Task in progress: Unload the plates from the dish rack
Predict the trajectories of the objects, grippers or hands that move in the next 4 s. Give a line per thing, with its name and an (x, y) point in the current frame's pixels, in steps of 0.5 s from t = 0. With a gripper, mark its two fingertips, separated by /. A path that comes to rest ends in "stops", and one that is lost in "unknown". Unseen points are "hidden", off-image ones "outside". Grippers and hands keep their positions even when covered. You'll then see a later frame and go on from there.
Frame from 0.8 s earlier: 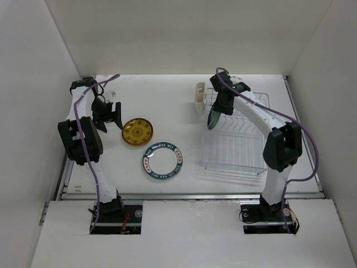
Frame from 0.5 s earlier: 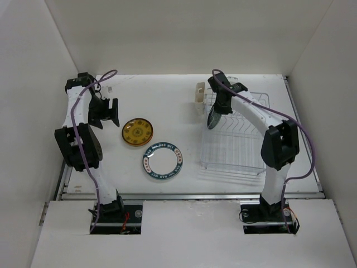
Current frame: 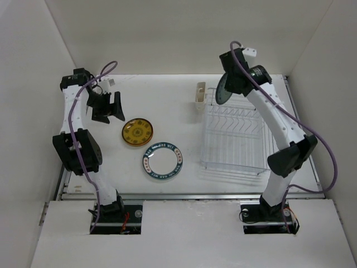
small blue-green patterned plate: (224, 89) (160, 117) (142, 122) (143, 124) (137, 128) (138, 131) stops
robot's left gripper: (111, 122)/(125, 119) (122, 119)/(134, 117) (127, 125)/(136, 124) (131, 126)/(133, 125) (124, 127)/(125, 127) (116, 135)/(128, 131) (109, 128)/(123, 126) (51, 123)/(74, 113) (50, 127)/(74, 115)
robot's right gripper: (234, 88)/(235, 88) (170, 112)/(170, 112) (151, 119)/(152, 119) (148, 121)/(156, 121) (155, 112)/(172, 112) (162, 110)/(180, 109) (176, 105)/(195, 105) (246, 97)/(268, 105) (252, 106)/(274, 115)

